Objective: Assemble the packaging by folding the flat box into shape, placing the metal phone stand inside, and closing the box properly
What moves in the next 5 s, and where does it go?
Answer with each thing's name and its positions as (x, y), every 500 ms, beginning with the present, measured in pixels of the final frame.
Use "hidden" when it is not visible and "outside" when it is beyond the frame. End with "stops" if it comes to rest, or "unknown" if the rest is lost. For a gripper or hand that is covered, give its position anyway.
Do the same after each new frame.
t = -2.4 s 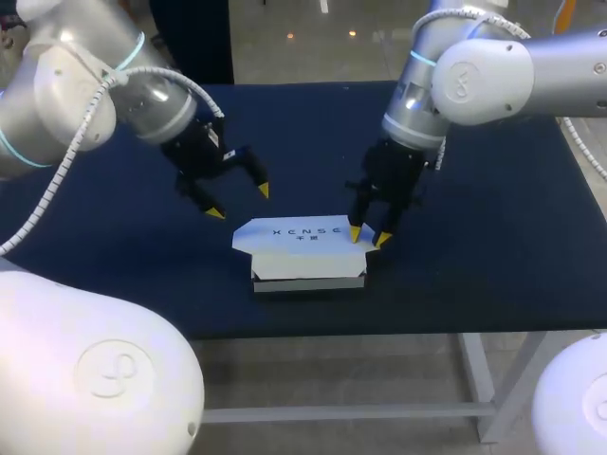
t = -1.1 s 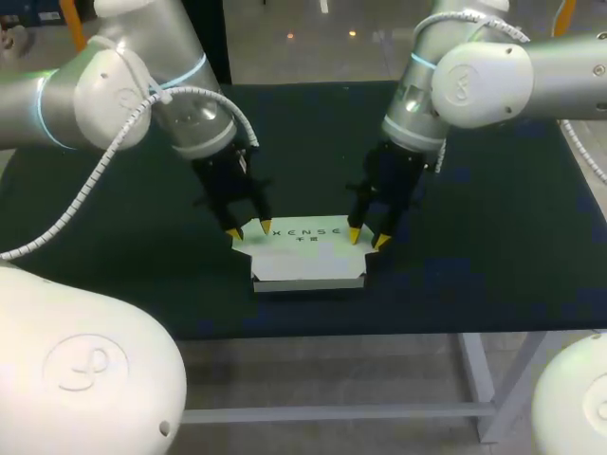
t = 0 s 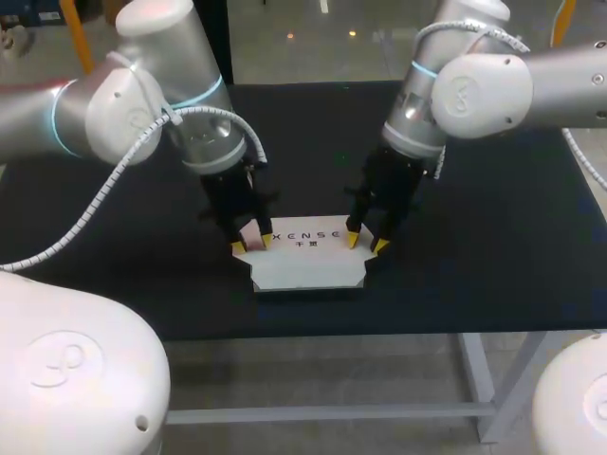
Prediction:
robot's left gripper: (253, 242) (252, 248) (253, 250) (253, 255) stops

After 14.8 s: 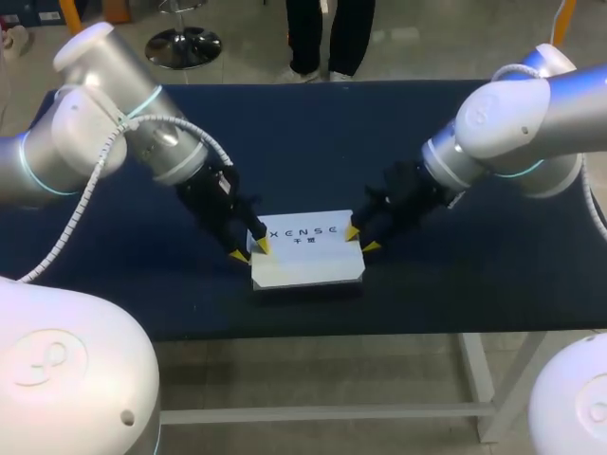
robot's left gripper: (254, 249) (253, 248) (252, 247) (252, 246) (253, 244) (253, 241) (253, 238) (251, 237) stops
robot's right gripper: (360, 241) (358, 240) (358, 238) (358, 238) (359, 237) (361, 233) (360, 232) (358, 232) (357, 229) stops

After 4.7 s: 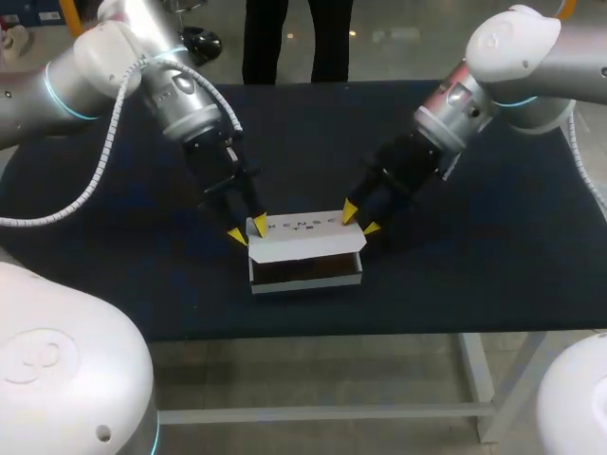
robot's left gripper: (252, 233) (253, 233) (251, 235) (251, 233) (250, 228) (249, 221) (247, 219) stops
robot's right gripper: (358, 225) (358, 224) (357, 225) (356, 225) (356, 221) (355, 218) (354, 216) stops

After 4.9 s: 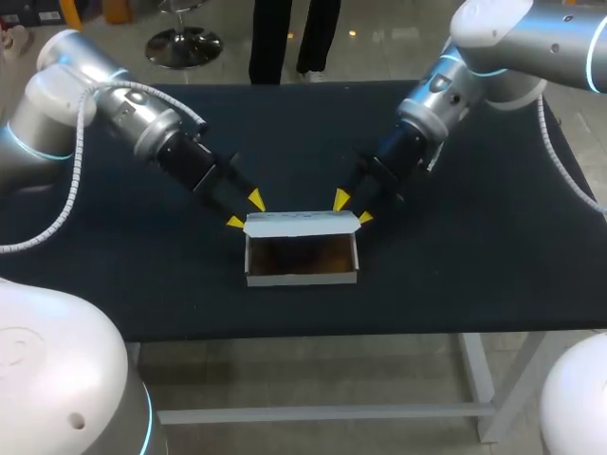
robot's left gripper: (250, 215) (251, 222) (250, 229) (250, 229) (243, 225) (228, 218) (230, 206) (237, 190) (244, 199) (252, 200) (261, 211)

